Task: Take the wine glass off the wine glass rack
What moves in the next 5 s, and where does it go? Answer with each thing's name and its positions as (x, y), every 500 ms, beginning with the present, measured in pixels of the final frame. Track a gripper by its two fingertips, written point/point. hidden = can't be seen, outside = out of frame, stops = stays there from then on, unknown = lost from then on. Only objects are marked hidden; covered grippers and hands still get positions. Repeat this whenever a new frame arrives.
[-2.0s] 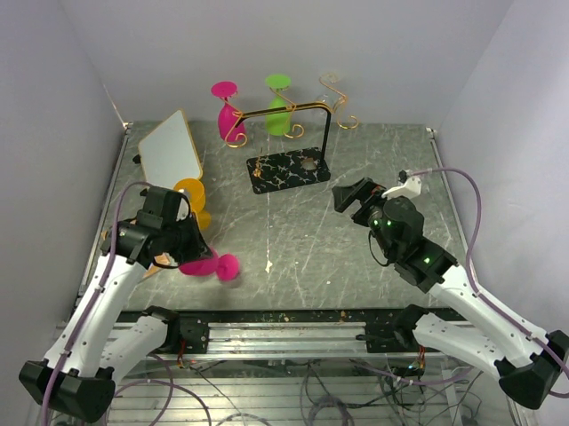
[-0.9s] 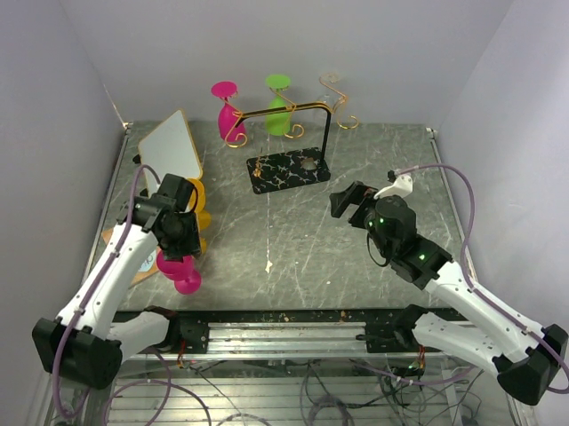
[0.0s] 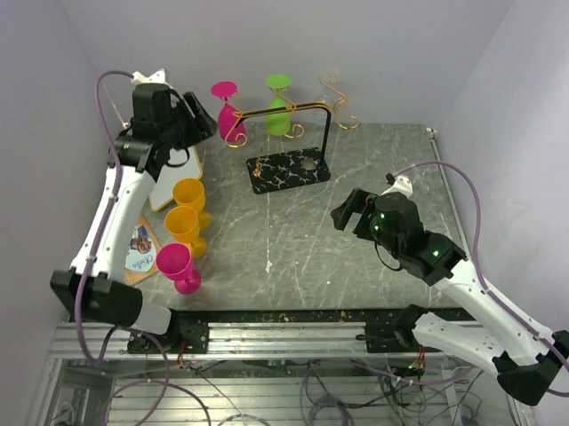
pink wine glass: (230, 117) (230, 117) (230, 117) (230, 117) (230, 117) (226, 114) (218, 109) (218, 110) (223, 114) (238, 107) (249, 96)
robot's left gripper: (199, 134)/(218, 125) (202, 101)/(222, 88) (202, 94)/(219, 78) (205, 96)/(218, 81) (217, 93)/(225, 83) (222, 87)/(224, 84) (224, 81)/(224, 81) (219, 81)/(219, 81) (223, 87)/(223, 87) (239, 82)/(239, 82) (246, 68)/(246, 68)
robot's right gripper: (334, 211)/(364, 219) (338, 213)/(368, 222) (350, 201)/(380, 213) (356, 197)/(386, 211) (357, 196)/(387, 209) (360, 194)/(391, 207) (362, 193)/(392, 207) stops

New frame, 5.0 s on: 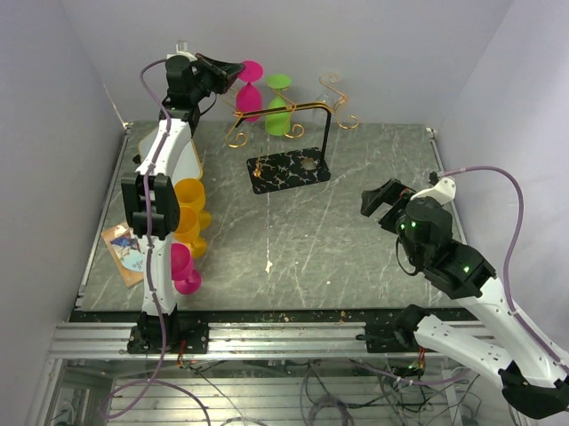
pink wine glass: (250, 95) (225, 83) (202, 76) (181, 71) (219, 133) (254, 155) (258, 165) (276, 173) (317, 147) (361, 198) (388, 203)
robot's left gripper: (246, 68)/(246, 68) (225, 55)/(225, 55) (179, 39)/(179, 39) (169, 52)/(169, 52) (207, 122)/(207, 122) (227, 142)/(227, 142) (217, 151)/(217, 151) (225, 147)/(225, 147) (238, 161)/(228, 162) (232, 164)/(237, 162) (225, 170)/(236, 169)
robot's right gripper: (366, 191)/(396, 205) (369, 189)/(398, 204) (363, 188)/(392, 202) (325, 186)/(354, 187) (299, 189)/(324, 182) (273, 182)/(285, 178) (280, 180)/(274, 174) (296, 185)/(292, 182) (328, 161)/(327, 161) (359, 193)/(360, 194) (376, 191)/(377, 191)

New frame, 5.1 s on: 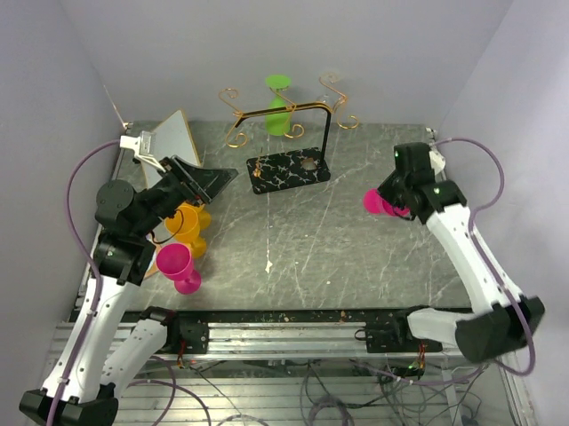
pink wine glass: (391, 202) (389, 214) stops
green wine glass: (278, 111) (278, 111) (278, 111) (278, 111) (278, 111) (277, 112) (275, 115) (273, 122) (272, 130) stops
gold wire rack with black marble base: (288, 146) (288, 146) (288, 146) (288, 146) (288, 146) (288, 147) (288, 150) (291, 155) (293, 159) stops
clear wine glass: (326, 96) (326, 96) (326, 96) (326, 96) (326, 96) (325, 96) (321, 96) (314, 98) (308, 99) stops
robot's left gripper: (223, 170)/(235, 170) (217, 176)/(233, 176) (212, 174)/(231, 172) (215, 149)/(239, 142) (223, 135)/(236, 131) (231, 137)/(234, 137) (240, 150)/(241, 150) (257, 165)/(259, 164) (274, 176)/(276, 175) (264, 177)/(273, 175) (216, 132)/(240, 128)
robot's right gripper: (380, 191)/(381, 192) (378, 207)/(379, 208) (369, 204)/(391, 211) (367, 184)/(399, 193) (354, 170)/(384, 178) (348, 166)/(376, 174) (345, 159)/(371, 167) (338, 141)/(362, 150) (324, 116)/(350, 123) (282, 113)/(309, 118) (285, 113)/(312, 118)

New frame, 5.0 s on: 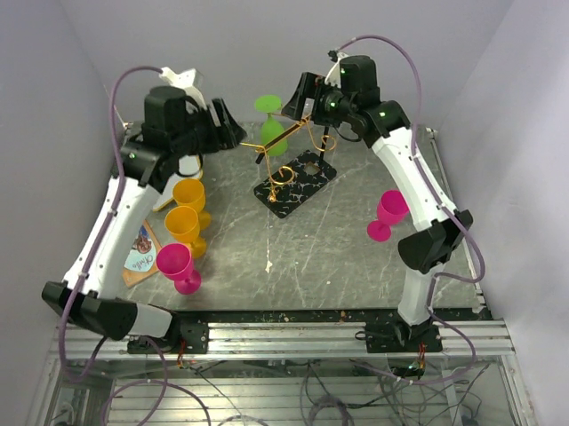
green wine glass: (271, 130) (271, 130) (271, 130) (269, 131) (265, 139) (269, 150) (270, 154) (270, 154) (270, 154) (270, 154) (265, 151)
gold wire rack with black marble base: (293, 160) (293, 160) (293, 160) (293, 160) (294, 164) (300, 169) stops
clear wine glass: (308, 100) (308, 100) (308, 100) (303, 101) (292, 104) (286, 109) stops
robot's left gripper: (222, 137)/(245, 133) (219, 124)/(235, 121) (224, 132)/(233, 131) (223, 143)/(228, 142) (229, 158)/(234, 157) (244, 179)/(249, 178) (234, 166)/(254, 162) (235, 128)/(257, 123) (253, 125)/(265, 120) (258, 127)/(264, 124) (261, 126)/(262, 124)
robot's right gripper: (284, 112)/(310, 117) (311, 133)/(340, 135) (316, 151)/(345, 153) (315, 152)/(344, 154) (316, 153)/(345, 155) (316, 154)/(346, 155) (327, 149)/(358, 150) (334, 151)/(366, 152) stops

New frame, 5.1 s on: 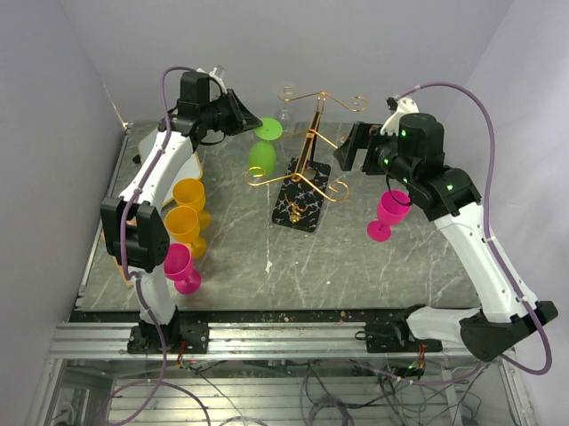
green wine glass: (264, 151) (259, 148) (275, 144) (286, 119) (277, 94) (284, 118) (307, 132) (340, 138) (391, 148) (438, 180) (432, 224)
robot's left gripper: (261, 125)/(262, 124) (262, 126)/(262, 126) (277, 120)/(277, 120) (279, 95)/(279, 95) (257, 69)/(257, 69) (245, 99)/(245, 99) (254, 112)/(254, 112) (269, 120)/(259, 118) (281, 133)/(269, 130) (265, 125)/(274, 128) (266, 135)/(277, 137)
robot's right gripper: (336, 152)/(369, 153) (338, 153)/(370, 154) (338, 154)/(370, 156) (338, 154)/(371, 156) (324, 151)/(353, 153) (303, 136)/(312, 140) (332, 153)/(318, 139) (347, 152)/(346, 151) (426, 125)/(426, 125) (436, 182)/(437, 184) (430, 226)/(432, 227)

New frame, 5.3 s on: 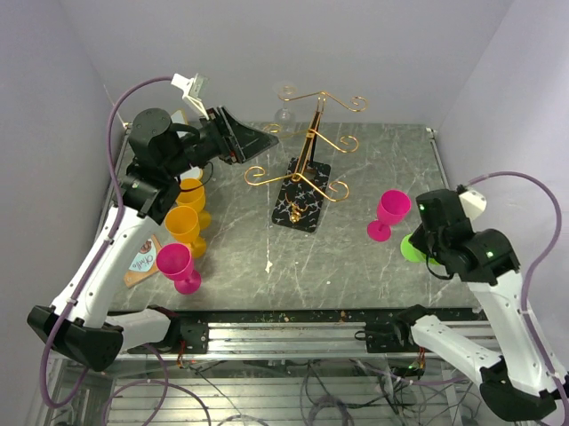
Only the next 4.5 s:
green wine glass: (429, 248) (406, 251) (395, 251) stops
robot's left gripper: (264, 138)/(276, 138) (250, 144)/(268, 143) (241, 142)/(262, 140) (239, 144)/(261, 142) (234, 147)/(256, 146) (227, 163)/(250, 162) (221, 175)/(244, 172) (220, 174)/(243, 170) (222, 161)/(245, 157) (232, 155)/(255, 149)
robot's right gripper: (419, 235)/(420, 236) (389, 239)/(390, 240) (385, 243)/(386, 243) (382, 239)/(392, 245) (382, 214)/(409, 226) (334, 156)/(357, 160) (292, 155)/(315, 160) (292, 156)/(308, 160) (295, 159)/(302, 161) (299, 164)/(305, 165)

